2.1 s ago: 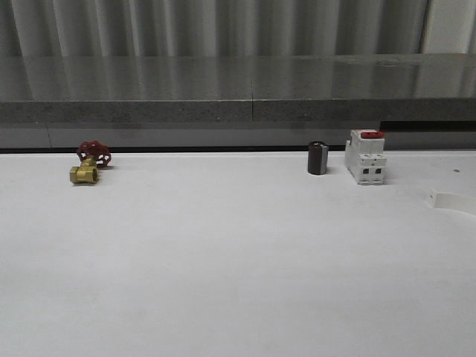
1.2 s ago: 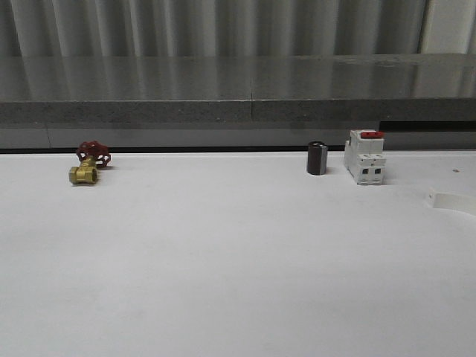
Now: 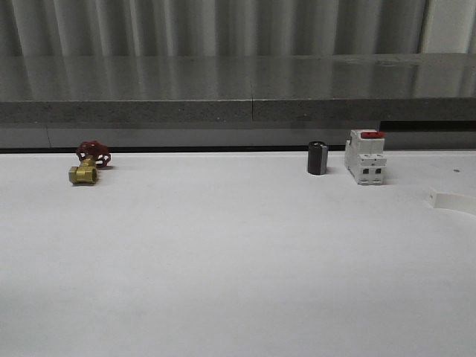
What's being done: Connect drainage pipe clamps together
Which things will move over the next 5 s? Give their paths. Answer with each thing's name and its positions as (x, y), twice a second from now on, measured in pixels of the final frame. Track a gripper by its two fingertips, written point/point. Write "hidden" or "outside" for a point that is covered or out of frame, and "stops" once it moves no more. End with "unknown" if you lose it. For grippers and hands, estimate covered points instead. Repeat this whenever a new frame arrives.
white half-ring pipe clamp: hidden hidden hidden hidden hidden (66, 155) (167, 175) (187, 178) (190, 184) (192, 206) (191, 228)
robot's left gripper: outside outside outside outside outside (34, 149)/(47, 146) (157, 182)/(169, 179) (161, 194)/(173, 191) (157, 202)/(170, 199) (163, 229)/(176, 227) (155, 235)/(180, 233)

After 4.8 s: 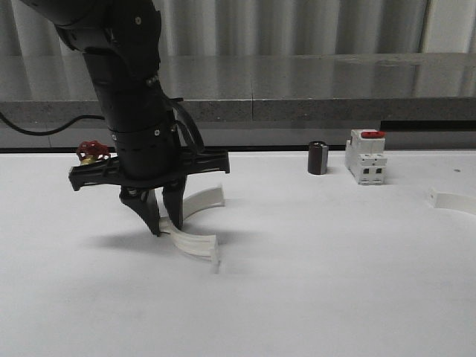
robot's left gripper: (163, 233)/(176, 232) (139, 238)/(181, 236) (82, 125)/(123, 125) outside outside outside stops

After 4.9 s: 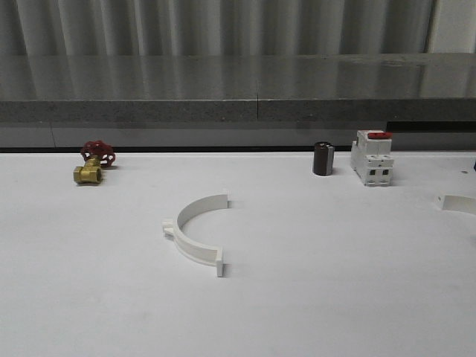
white half-ring pipe clamp: (457, 203) (457, 203) (456, 204) (455, 206) (438, 207) (363, 200) (301, 210) (273, 222) (262, 226) (256, 229) (255, 230)
robot's right gripper: outside outside outside outside outside (367, 194)/(386, 196) (309, 212)/(327, 214) (290, 222)/(307, 223) (282, 229)/(299, 231) (274, 228)/(291, 230) (266, 228)/(293, 232)

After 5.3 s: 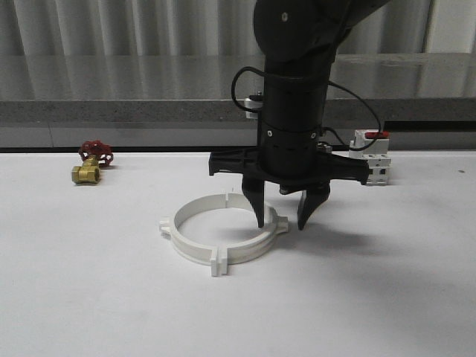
robot's right gripper: (265, 224)/(298, 227) (329, 117)/(367, 116) outside outside outside outside outside outside outside stops

